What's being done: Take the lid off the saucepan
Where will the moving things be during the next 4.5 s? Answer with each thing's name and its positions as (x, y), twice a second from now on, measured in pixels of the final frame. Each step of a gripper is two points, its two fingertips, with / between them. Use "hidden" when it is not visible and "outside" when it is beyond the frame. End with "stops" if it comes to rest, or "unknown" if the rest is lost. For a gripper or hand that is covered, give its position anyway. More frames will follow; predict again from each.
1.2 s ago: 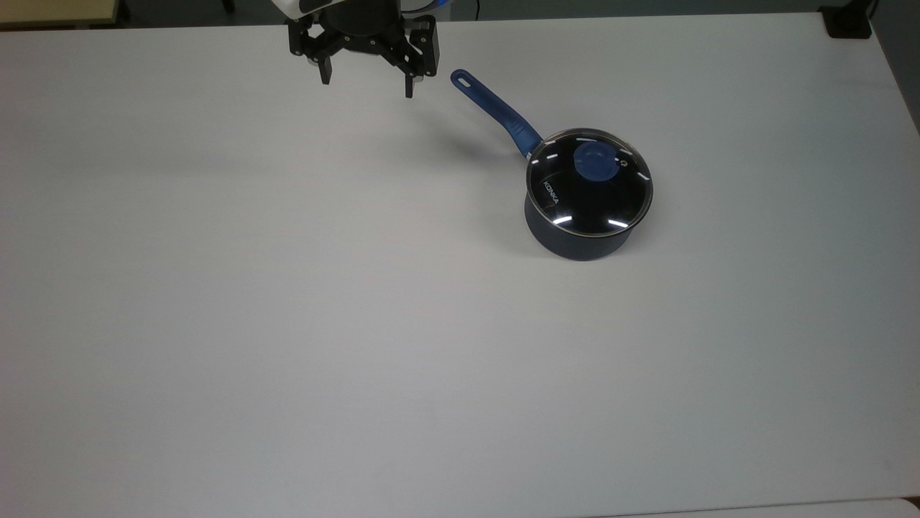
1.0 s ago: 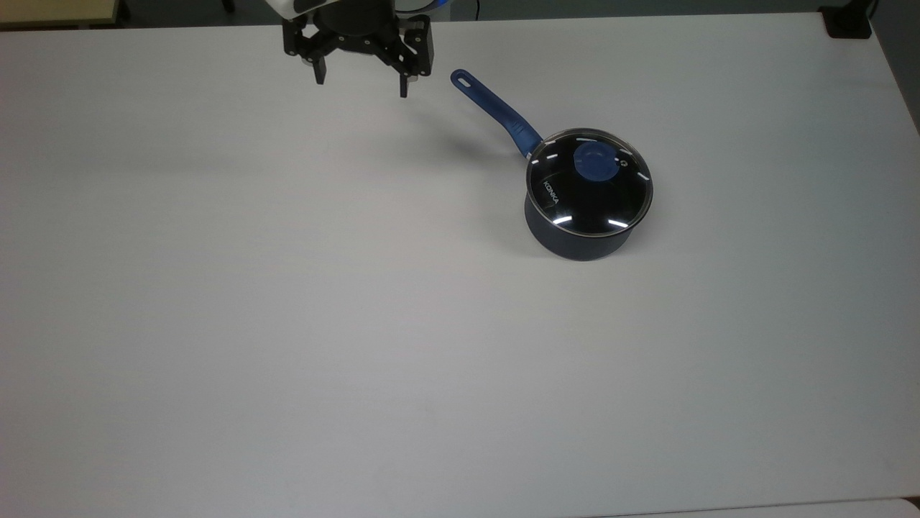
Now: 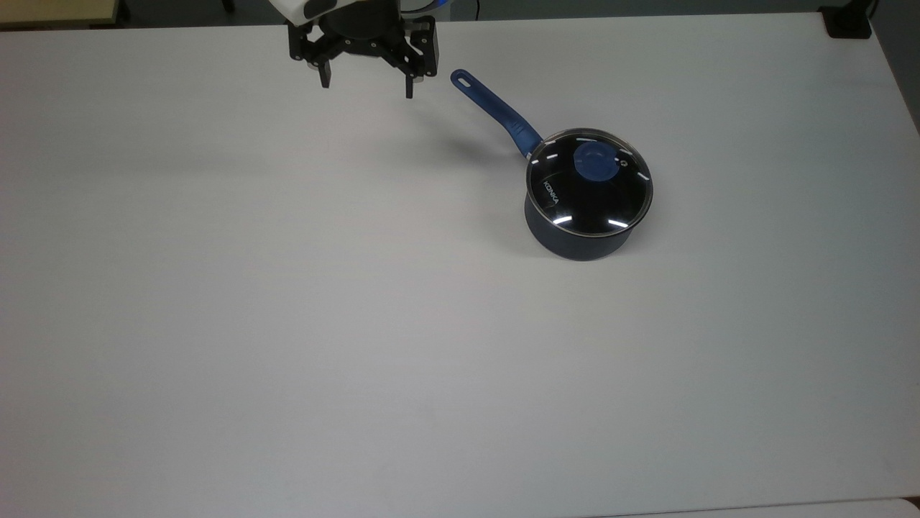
glass lid with blue knob: (589, 181) (589, 181) (589, 181) (591, 182) (594, 183) (570, 185) (466, 195) (372, 205) (351, 211) (351, 213)
gripper: (329, 82)/(405, 91) (391, 98)/(467, 100) (524, 134)/(591, 123) (569, 162)/(634, 157) (581, 169)/(623, 166) (578, 165)/(622, 163) (440, 181)/(484, 181) (341, 193)/(382, 195) (324, 192)/(375, 196) (321, 156)/(388, 164)

